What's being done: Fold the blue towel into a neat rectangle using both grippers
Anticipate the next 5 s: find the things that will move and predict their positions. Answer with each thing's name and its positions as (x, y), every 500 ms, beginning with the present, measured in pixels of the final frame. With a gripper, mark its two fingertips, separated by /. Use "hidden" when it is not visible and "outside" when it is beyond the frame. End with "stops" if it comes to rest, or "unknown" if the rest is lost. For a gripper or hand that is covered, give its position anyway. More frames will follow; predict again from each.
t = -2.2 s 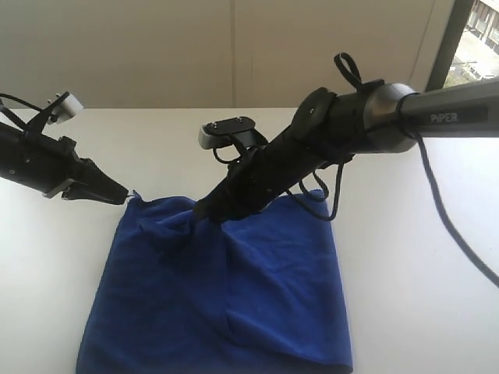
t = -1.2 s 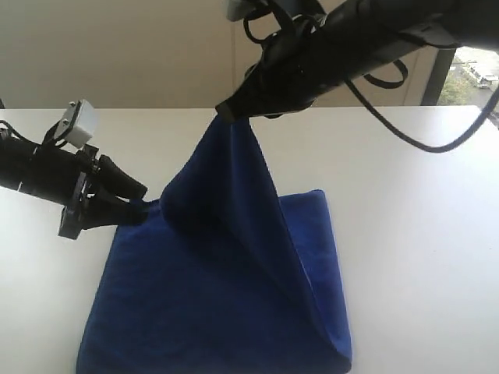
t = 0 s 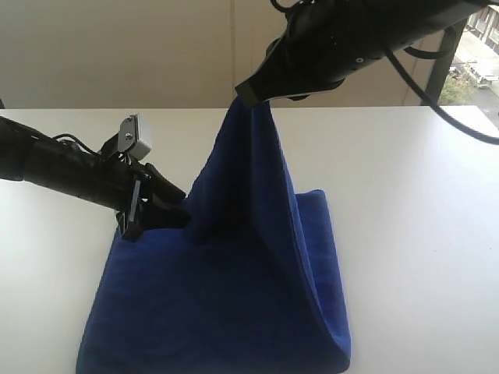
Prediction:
blue towel: (221, 270) (221, 270) (221, 270) (218, 268) (218, 284) (218, 285) (218, 285) (215, 284) (207, 282) (206, 281) (196, 277)
robot's left gripper: (183, 200)/(190, 223) (181, 219)/(182, 234) (178, 211)/(178, 214) (156, 167)/(158, 169) (151, 142)/(153, 144) (145, 154)/(146, 157) (141, 169)/(142, 172) (131, 164)/(137, 183) (117, 151)/(126, 179) (115, 150)/(125, 179) (105, 137)/(120, 178)
robot's right gripper: (257, 90)/(258, 90) (257, 91)/(258, 90) (259, 94)/(260, 93) (236, 107)/(237, 106) (178, 163)/(179, 163) (114, 249)/(115, 248) (92, 275)/(94, 274) (84, 303)/(85, 302) (76, 314)/(77, 313) (70, 341)/(71, 340) (41, 368)/(80, 324)

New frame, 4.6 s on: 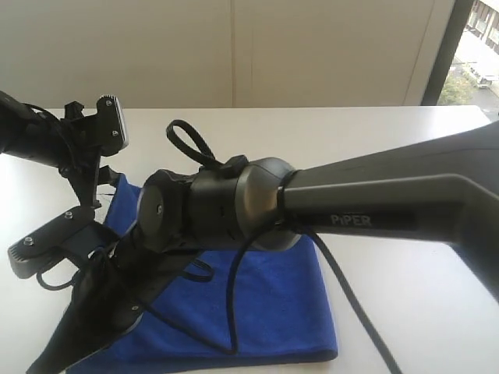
blue towel: (206, 281) (193, 276) (192, 275) (172, 264) (164, 259) (161, 246) (162, 254) (162, 254) (164, 255) (166, 256) (172, 256)
robot's left gripper: (115, 150)/(125, 179) (102, 135)/(118, 175) (100, 133)/(117, 173) (73, 111)/(94, 153) (47, 111)/(75, 150) (24, 113)/(57, 124) (40, 183)/(43, 184) outside/(24, 191) (44, 196)/(61, 210) outside/(14, 185) outside/(21, 205)
robot's right gripper: (71, 349)/(72, 348) (60, 328)/(97, 289) (145, 314)/(151, 309) (146, 316)/(151, 311) (144, 313)/(150, 308) (165, 295)/(170, 291) (176, 288)/(181, 285) (176, 288)/(181, 285) (176, 288)/(181, 285) (182, 277)/(187, 273) (260, 203)/(264, 201)

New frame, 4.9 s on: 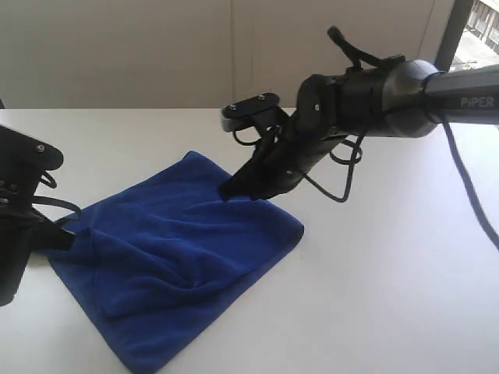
blue towel: (168, 256) (187, 256) (250, 258) (262, 272) (258, 284) (248, 273) (260, 286) stops
robot's left gripper: outside/(10, 204) (12, 202)/(37, 208) (23, 205)/(48, 211) (75, 221)/(97, 227) (114, 233)/(134, 241) (150, 227)/(168, 237) (156, 230)/(188, 249) (164, 219)/(195, 228) (133, 256)/(158, 263) (152, 269)/(177, 280) (153, 270)/(175, 280)
robot's right gripper: (246, 197)/(250, 194) (284, 229)/(288, 228) (360, 255)/(360, 255) (376, 324)/(377, 324) (343, 338)/(344, 337) (348, 263)/(349, 263) (341, 345)/(383, 317) (318, 278)/(359, 257) (318, 265)/(353, 250) (315, 277)/(349, 262) (314, 275)/(348, 261)

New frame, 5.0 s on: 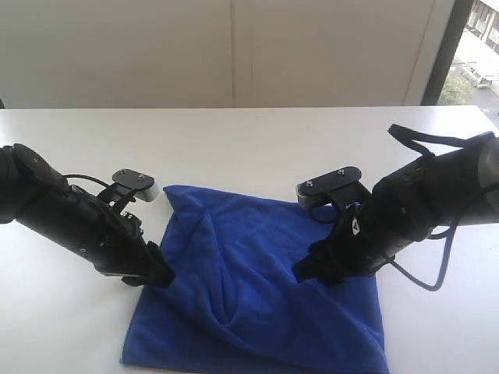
blue towel: (260, 286) (260, 286) (257, 285) (254, 284) (244, 285) stops
robot's left gripper: (153, 270)/(175, 280) (163, 276)/(167, 277) (162, 262)/(165, 263) (161, 246)/(164, 247) (145, 257)/(162, 266) (144, 255)/(168, 265) (148, 264)/(171, 271) (154, 266)/(168, 270) (154, 260)/(177, 265) (165, 266)/(170, 268) (161, 258)/(164, 259)
robot's right gripper: (314, 275)/(348, 261) (315, 277)/(348, 262) (316, 277)/(348, 263) (316, 278)/(349, 263) (312, 238)/(344, 226) (328, 242)/(360, 232) stops

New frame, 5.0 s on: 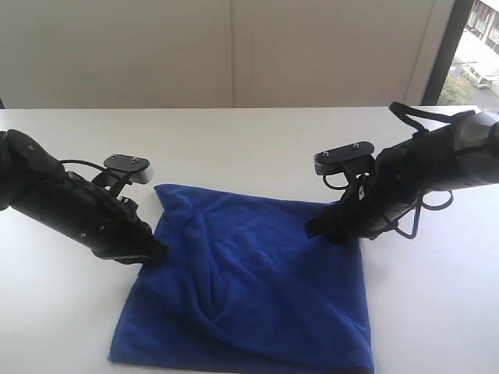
blue towel: (244, 285) (243, 286) (242, 286) (242, 287) (244, 287) (245, 287) (237, 285) (196, 284) (208, 281) (234, 278) (261, 280)
robot's left gripper: (161, 258)/(164, 259) (137, 307)/(139, 308) (111, 314)/(114, 315) (85, 328)/(117, 339) (99, 268)/(104, 270) (44, 209)/(48, 210) outside/(0, 259) outside (12, 267)/(16, 268) (30, 268)/(33, 269) (33, 268)/(36, 268)
robot's right gripper: (326, 240)/(357, 230) (325, 239)/(356, 230) (324, 238)/(355, 228) (324, 238)/(355, 228) (333, 228)/(364, 215) (246, 238)/(260, 225) (178, 326)/(178, 326) (105, 252)/(105, 252) (226, 237)/(226, 237) (302, 269)/(302, 269) (364, 290)/(365, 290)

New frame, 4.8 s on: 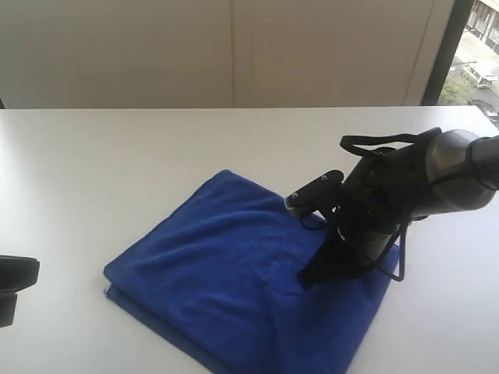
blue towel: (254, 277) (271, 284) (279, 289) (264, 282) (273, 270) (273, 270) (272, 270) (272, 270) (270, 271) (272, 277) (271, 279)
robot's left gripper: (30, 268)/(34, 268) (34, 267)/(38, 268) (35, 278)/(38, 279) (35, 278)/(38, 279) (37, 278)/(40, 279) (146, 275)/(148, 276) (252, 296)/(254, 297) (230, 324)/(232, 324) (210, 301)/(212, 302) (192, 299)/(195, 300) (174, 296)/(176, 296)
robot's right gripper: (347, 278)/(347, 278) (281, 265)/(281, 265) (202, 286)/(203, 286) (180, 248)/(180, 248) (200, 202)/(200, 202) (316, 248)/(316, 248) (337, 291)/(337, 291) (333, 308)/(333, 308) (336, 316)/(336, 316) (331, 334)/(331, 334) (330, 332)/(331, 332)

